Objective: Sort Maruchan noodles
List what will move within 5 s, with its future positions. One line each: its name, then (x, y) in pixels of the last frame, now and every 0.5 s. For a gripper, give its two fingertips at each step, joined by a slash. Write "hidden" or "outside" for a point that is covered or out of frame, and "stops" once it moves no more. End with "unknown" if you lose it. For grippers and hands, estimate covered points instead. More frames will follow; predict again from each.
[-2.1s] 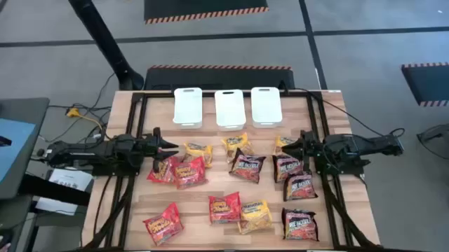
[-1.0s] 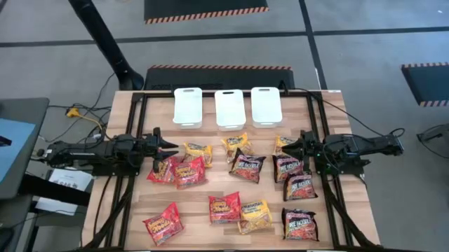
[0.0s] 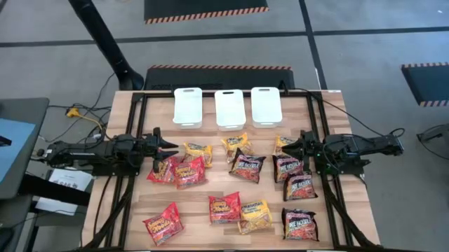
robot's left gripper: (179, 147)/(179, 152) (179, 147)/(179, 152) (178, 146)/(179, 149) (178, 142)/(178, 145) (175, 131)/(175, 134) (170, 127)/(170, 130) (170, 124)/(171, 129) (180, 131)/(182, 136) (189, 149)/(191, 155) (191, 157)/(194, 163) (188, 160)/(191, 167)

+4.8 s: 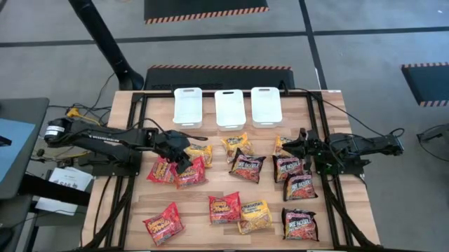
red noodle packet: (189, 173) (189, 173) (189, 172) (192, 170) (196, 160) (195, 135) (190, 117) (189, 114) stops
robot's left gripper: (190, 158)/(193, 164) (187, 163)/(191, 169) (188, 167)/(189, 169) (191, 169)/(191, 169) (196, 160)/(196, 160) (193, 128)/(193, 128) (187, 107)/(187, 107) (189, 109)/(189, 109) (184, 100)/(185, 100) (173, 72)/(177, 74) (178, 71)/(182, 74)
robot's right gripper: (283, 148)/(283, 145) (283, 148)/(283, 145) (283, 148)/(283, 145) (283, 148)/(283, 145) (283, 148)/(283, 145) (283, 148)/(283, 145) (283, 148)/(283, 145) (283, 148)/(283, 145) (285, 145)/(284, 142) (288, 138)/(287, 134) (303, 122)/(301, 119)

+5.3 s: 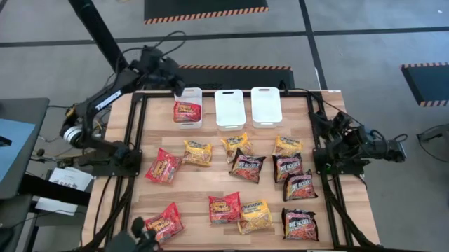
red noodle packet: (187, 112) (187, 112) (187, 112) (187, 112) (187, 113) (187, 113) (187, 112) (187, 109) (187, 106) (187, 104) (187, 102)
robot's left gripper: (185, 79)/(189, 83) (188, 89)/(191, 92) (186, 100)/(189, 103) (187, 105)/(190, 109) (187, 108)/(189, 113) (187, 111)/(188, 113) (187, 112)/(187, 112) (187, 107)/(187, 107) (189, 94)/(189, 94) (189, 92)/(189, 92) (191, 88)/(191, 88)

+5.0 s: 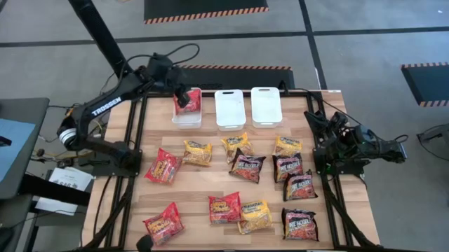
black noodle packet: (247, 167) (247, 167) (247, 167) (247, 167) (247, 167) (247, 167) (247, 168) (248, 166) (250, 137) (264, 98) (267, 101)
robot's left gripper: (191, 88)/(191, 88) (196, 97)/(196, 97) (204, 117)/(204, 117) (207, 132)/(207, 132) (211, 143)/(211, 143) (212, 147)/(212, 147) (212, 146)/(212, 146) (212, 146)/(212, 146) (212, 147)/(212, 147) (212, 147)/(212, 147) (212, 142)/(212, 142)
robot's right gripper: (307, 114)/(306, 112) (302, 112)/(301, 104) (279, 127)/(281, 119) (263, 142)/(266, 133) (252, 153)/(255, 144) (249, 164)/(251, 155) (250, 168)/(252, 162) (250, 168)/(250, 168) (257, 130)/(257, 130) (270, 94)/(270, 94) (269, 93)/(269, 92)

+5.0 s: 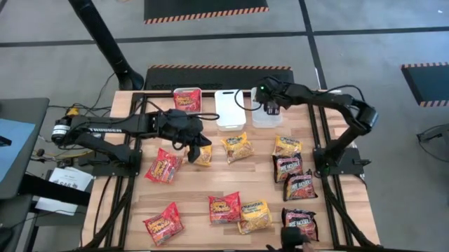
robot's left gripper: (212, 142)/(212, 142) (212, 141)/(212, 141) (210, 141)/(210, 141) (210, 141)/(210, 141) (211, 136)/(212, 141) (214, 141)/(215, 146) (223, 163)/(223, 169) (224, 176)/(224, 182) (221, 187)/(221, 193) (220, 194)/(219, 201) (221, 198)/(221, 205)
robot's right gripper: (269, 93)/(269, 92) (267, 93)/(267, 91) (270, 91)/(271, 85) (273, 83)/(274, 77) (276, 79)/(279, 72) (279, 82)/(283, 75) (269, 95)/(275, 88) (264, 109)/(270, 102) (263, 117)/(268, 110) (263, 121)/(269, 114) (263, 122)/(268, 115)

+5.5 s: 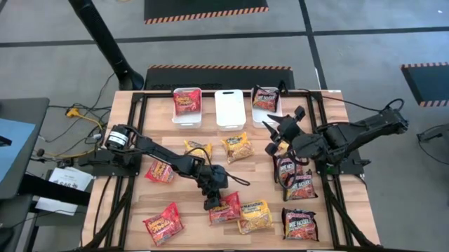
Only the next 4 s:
red noodle packet: (224, 208) (224, 201) (224, 195) (221, 182) (213, 160) (204, 138) (194, 117) (186, 101) (187, 104)
robot's left gripper: (221, 200)/(221, 205) (221, 204)/(221, 204) (222, 195)/(222, 195) (218, 183)/(218, 183) (213, 167)/(213, 167) (201, 134)/(201, 134) (185, 101)/(185, 101) stops
robot's right gripper: (263, 122)/(268, 115) (263, 120)/(269, 114) (264, 115)/(270, 109) (266, 109)/(272, 103) (267, 105)/(273, 99) stops

